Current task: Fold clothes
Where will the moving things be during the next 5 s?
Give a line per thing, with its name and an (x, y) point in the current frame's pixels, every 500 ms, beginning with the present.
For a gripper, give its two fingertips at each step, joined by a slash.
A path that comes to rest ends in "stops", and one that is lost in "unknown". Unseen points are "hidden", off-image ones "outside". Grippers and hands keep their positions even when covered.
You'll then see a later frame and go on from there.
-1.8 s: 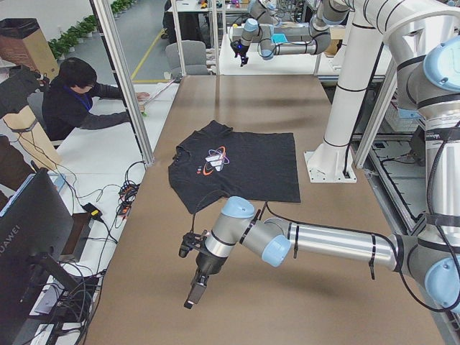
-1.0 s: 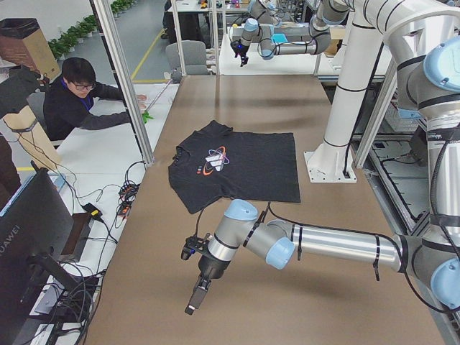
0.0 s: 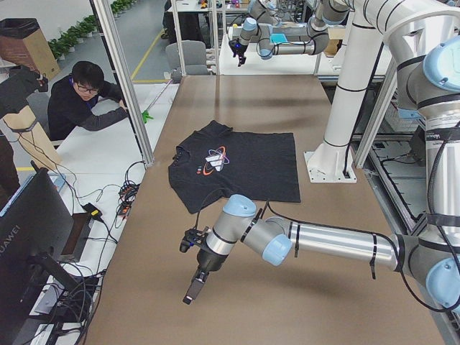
left gripper: (185, 304)/(188, 302) (177, 273)/(180, 270) (169, 241)/(171, 237) (163, 214)/(165, 209) (167, 209)/(169, 205) (171, 204)/(174, 200) (174, 201)/(177, 197) (175, 202)/(178, 198) (176, 203)/(179, 199) stops
right gripper: (239, 67)/(243, 64) (230, 73)/(233, 71) (221, 79)/(224, 77) (213, 87)/(216, 84) (213, 99)/(215, 97) (213, 111)/(215, 110) (213, 120)/(216, 119) (216, 121)/(218, 119) (216, 121)/(218, 120) stops

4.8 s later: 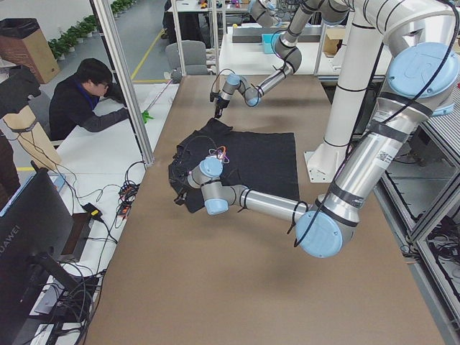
left gripper: (177, 205)/(180, 201) (177, 207)/(180, 203) (178, 208)/(181, 204) (181, 207)/(184, 203) (184, 206)/(187, 201) (189, 207)/(192, 203) (193, 211)/(195, 207) (192, 212)/(194, 209) (191, 214)/(193, 211) (193, 212)/(194, 211) (194, 201)/(195, 199)
right gripper: (216, 119)/(218, 118) (209, 124)/(211, 124) (203, 130)/(206, 129) (204, 132)/(207, 131) stops

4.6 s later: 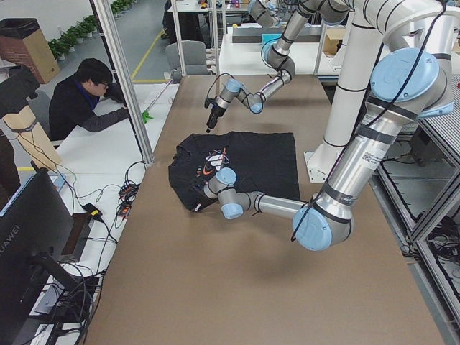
left gripper: (193, 211)/(195, 210) (194, 197)/(195, 195) (195, 182)/(197, 180) (198, 165)/(200, 164) (201, 156)/(203, 155) (204, 157)/(207, 155) (207, 157)/(210, 155) (218, 164)/(222, 161) (236, 175)/(238, 172) (253, 186)/(255, 182) (255, 188)/(257, 184)
right gripper: (206, 132)/(210, 132) (206, 132)/(210, 132) (206, 132)/(210, 132) (206, 132)/(210, 132) (210, 129)/(214, 128) (220, 122)/(223, 121) (229, 115)/(232, 114) (242, 114)/(245, 113) (259, 117)/(262, 117) (276, 121)/(279, 121) (281, 126)/(284, 125)

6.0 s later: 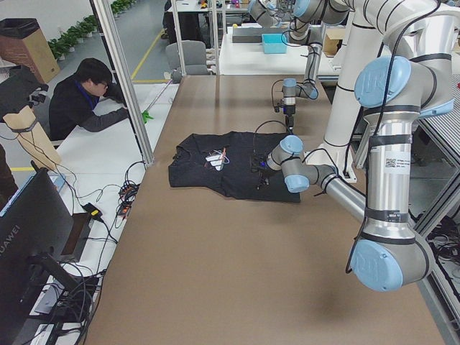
left gripper: (257, 190)/(259, 187) (257, 190)/(259, 187) (257, 190)/(259, 186) (261, 190)/(263, 187) (279, 195)/(282, 191) (293, 199)/(295, 195) (296, 202)/(298, 198) (299, 204)/(300, 201) (301, 205)/(302, 202) (298, 194)/(299, 192) (295, 183)/(297, 181)

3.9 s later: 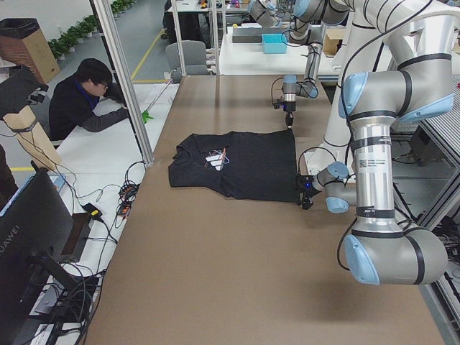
black printed T-shirt: (237, 165) (236, 164) (235, 163) (244, 157) (246, 156) (243, 157) (241, 158) (238, 158) (235, 158) (231, 159) (227, 160)
left gripper: (301, 206)/(302, 203) (298, 196)/(300, 193) (296, 185)/(297, 183) (299, 165)/(300, 163) (294, 155)/(295, 153) (284, 151)/(286, 149) (275, 147)/(276, 145) (256, 150)/(257, 148) (234, 154)/(236, 152) (217, 160)/(218, 158) (205, 170)/(206, 168)
right gripper: (288, 129)/(290, 129) (289, 128)/(291, 127) (290, 127)/(292, 126) (297, 113)/(299, 112) (292, 105)/(294, 105) (279, 102)/(281, 101) (267, 98)/(269, 98) (254, 99)/(256, 99) (240, 101)/(242, 101) (229, 104)/(231, 104) (221, 108)/(223, 108)

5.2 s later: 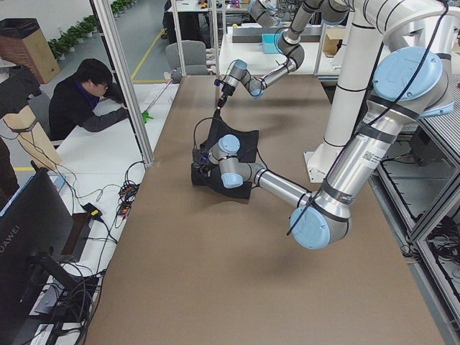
black printed T-shirt: (226, 160) (225, 162) (224, 164) (224, 165) (224, 165) (224, 165) (226, 164) (235, 163) (244, 162) (253, 162) (257, 163)
right gripper: (217, 110)/(219, 110) (217, 111)/(220, 111) (216, 113)/(221, 112) (232, 120)/(236, 119) (247, 128)/(251, 127) (250, 132)/(253, 131) (256, 134)/(258, 133) (270, 131)/(273, 131) (284, 129)/(287, 129) (294, 132)/(297, 131) (295, 137)/(300, 137)

